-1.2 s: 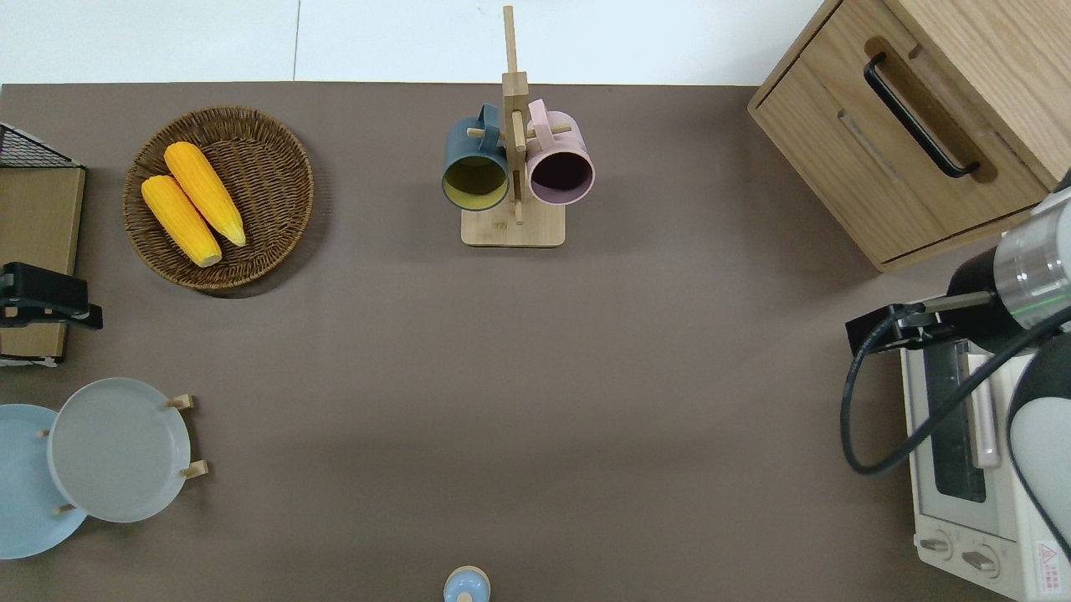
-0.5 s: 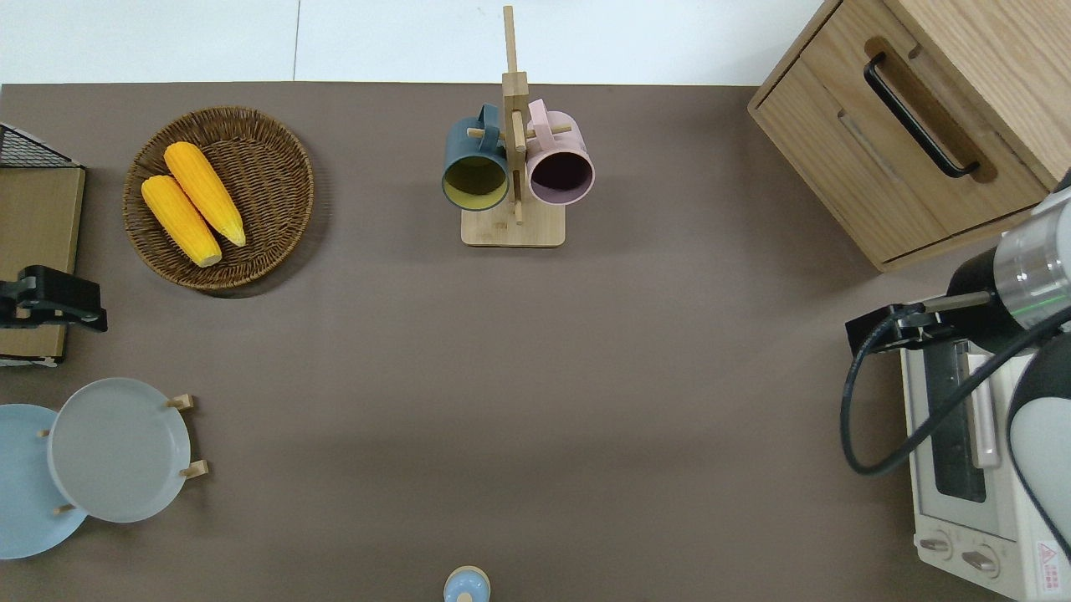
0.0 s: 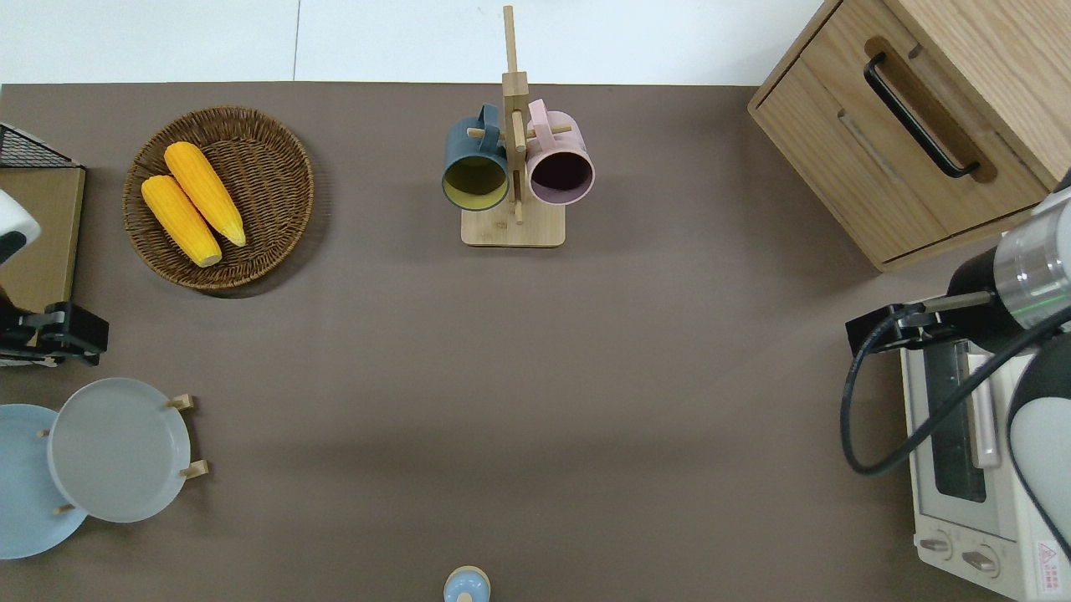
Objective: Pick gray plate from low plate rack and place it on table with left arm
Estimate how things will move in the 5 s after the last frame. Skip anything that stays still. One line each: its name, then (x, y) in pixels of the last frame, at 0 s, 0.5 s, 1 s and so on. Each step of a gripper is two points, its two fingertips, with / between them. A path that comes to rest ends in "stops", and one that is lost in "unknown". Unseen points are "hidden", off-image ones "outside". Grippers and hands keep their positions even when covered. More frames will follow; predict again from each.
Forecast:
gray plate: (119, 450) (119, 450) (119, 450) (119, 450) (119, 450) (117, 447) (97, 447) (97, 447) (183, 434) (272, 411) (330, 400)
robot's left gripper: (91, 359)/outside (94, 407)/outside (108, 430)/(16, 426) (117, 444)/(34, 442) (87, 445)/(67, 445) (88, 443)/(74, 443) (67, 439)/(55, 439) (46, 442)/(33, 443) (149, 435)/(139, 437) (244, 405)/(236, 407) (303, 402)/(296, 404)

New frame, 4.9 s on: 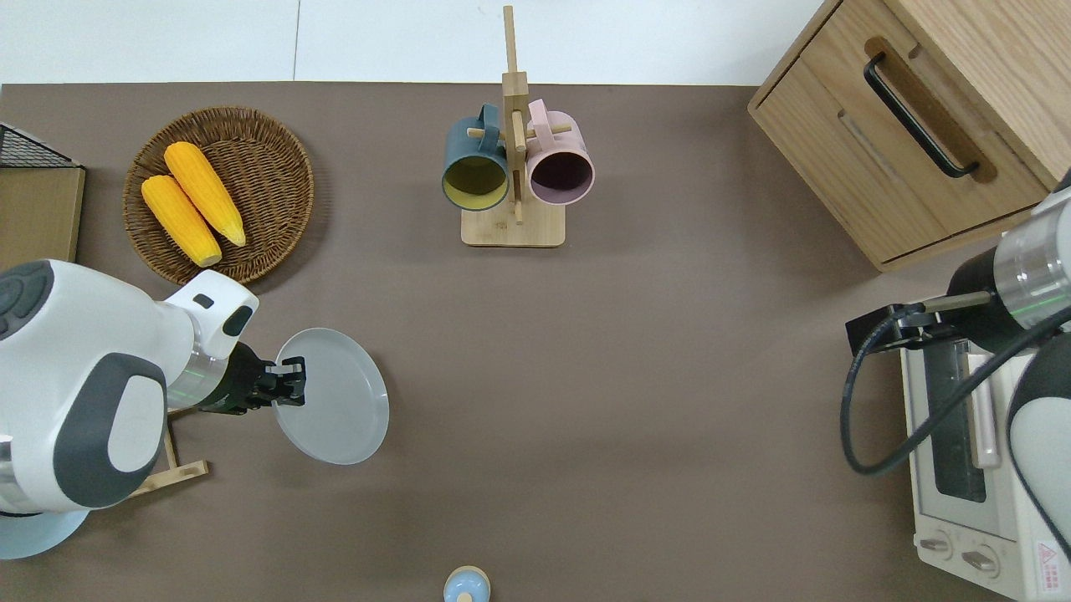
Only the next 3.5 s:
gray plate: (331, 396) (328, 411) (325, 425) (329, 423) stops
robot's left gripper: (301, 399)/(293, 401) (304, 419)/(296, 422) (304, 427)/(266, 438) (305, 422)/(247, 438) (278, 394)/(209, 409) (183, 344)/(102, 367) (134, 352)/(42, 358) (132, 351)/(40, 358)

